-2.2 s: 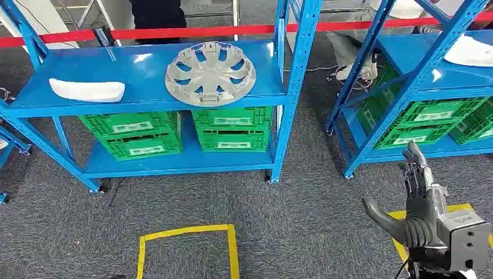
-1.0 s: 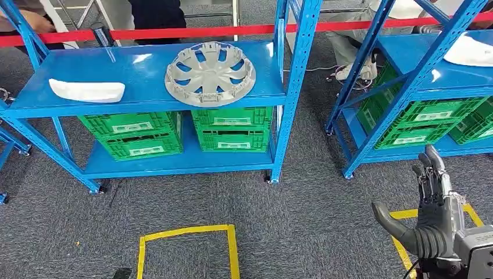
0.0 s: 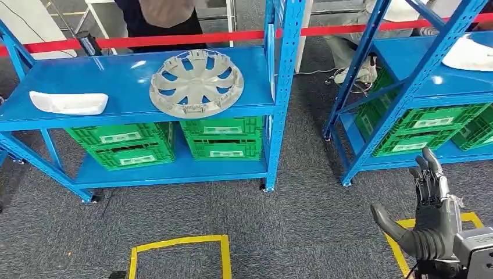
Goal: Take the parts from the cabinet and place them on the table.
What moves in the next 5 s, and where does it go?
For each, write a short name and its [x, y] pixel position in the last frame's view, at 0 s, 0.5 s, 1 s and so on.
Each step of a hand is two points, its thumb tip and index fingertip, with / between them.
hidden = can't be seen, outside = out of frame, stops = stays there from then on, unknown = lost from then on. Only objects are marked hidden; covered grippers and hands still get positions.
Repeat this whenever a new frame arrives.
silver hubcap: [196, 84] [198, 93] [186, 102] [193, 104] [195, 105] [198, 105] [200, 105] [202, 105] stops
right robot hand: [374, 207]/[426, 149] [372, 206]/[424, 150] [373, 207]/[424, 150] [357, 210]/[396, 149] [337, 213]/[362, 149] [316, 215]/[329, 149] [319, 199]/[337, 134] [329, 177]/[355, 115] [338, 156]/[374, 96] [330, 170]/[363, 108] [323, 184]/[353, 120]

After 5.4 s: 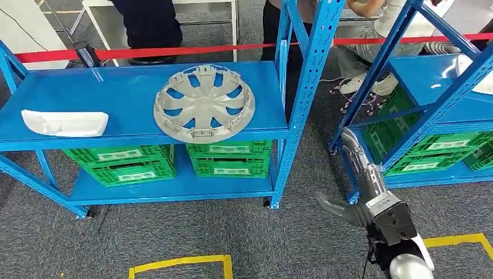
right robot hand: [317, 195]/[344, 130] [315, 194]/[344, 130] [289, 200]/[295, 133] [277, 192]/[277, 127] [271, 180]/[270, 119] [268, 164]/[267, 107] [267, 155]/[267, 102] [265, 156]/[263, 105] [262, 160]/[257, 110] [259, 164]/[251, 115] [258, 166]/[248, 117]

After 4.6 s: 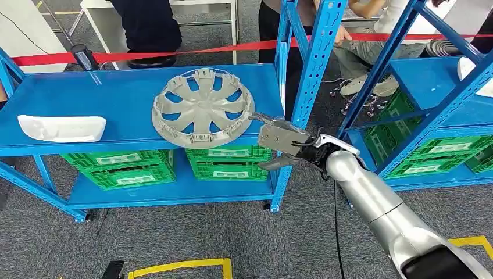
silver hubcap: [203, 109] [205, 109] [206, 109] [195, 114] [199, 121] [198, 129] [203, 136] [199, 138] stops
right robot hand: [259, 165]/[250, 116] [257, 166]/[248, 117] [256, 166]/[246, 118] [257, 166]/[246, 118] [245, 183]/[226, 132] [231, 201]/[206, 146] [228, 208]/[201, 151] [229, 206]/[204, 150] [231, 204]/[207, 149] [233, 200]/[211, 148] [240, 183]/[226, 138]

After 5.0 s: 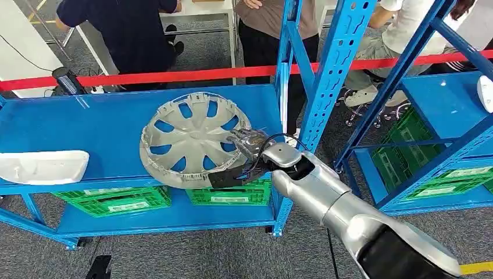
silver hubcap: [196, 140] [196, 140] [196, 140] [198, 140] [199, 139] [211, 135] [218, 131] stops
right robot hand: [240, 183]/[226, 138] [236, 185]/[219, 142] [233, 188]/[210, 146] [228, 198]/[203, 157] [223, 207]/[196, 168] [228, 207]/[202, 167] [233, 203]/[209, 162] [233, 197]/[213, 156] [234, 191]/[216, 151] [237, 188]/[220, 153] [242, 183]/[226, 158]

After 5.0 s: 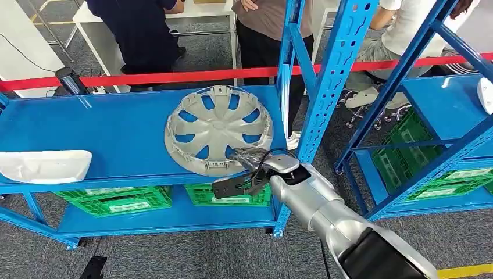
silver hubcap: [219, 131] [218, 133] [231, 142] [243, 139] [243, 135] [234, 126] [222, 120] [218, 117] [194, 73] [161, 47] [132, 39]
right robot hand: [242, 183]/[226, 158] [243, 176]/[233, 157] [249, 174]/[246, 160] [249, 174]/[246, 161] [250, 170]/[247, 156] [250, 152]/[248, 140] [247, 136]/[244, 126] [245, 133]/[243, 123] [243, 106]/[241, 93] [231, 91]/[230, 78] [219, 92]/[218, 78]

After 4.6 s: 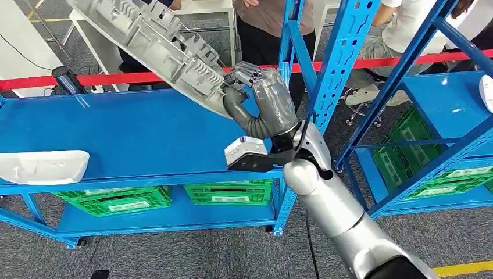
silver hubcap: [154, 45] [127, 37] [148, 34] [172, 32] [198, 35] [197, 37] [206, 36] [235, 36] [234, 38] stops
right robot hand: [228, 90]/[226, 76] [216, 92]/[216, 78] [230, 87]/[231, 69] [248, 87]/[252, 64] [278, 101]/[287, 73] [279, 103]/[289, 77] [285, 102]/[294, 77] [302, 99]/[309, 78] [305, 102]/[312, 80] [306, 104]/[312, 82] [308, 105]/[314, 84]

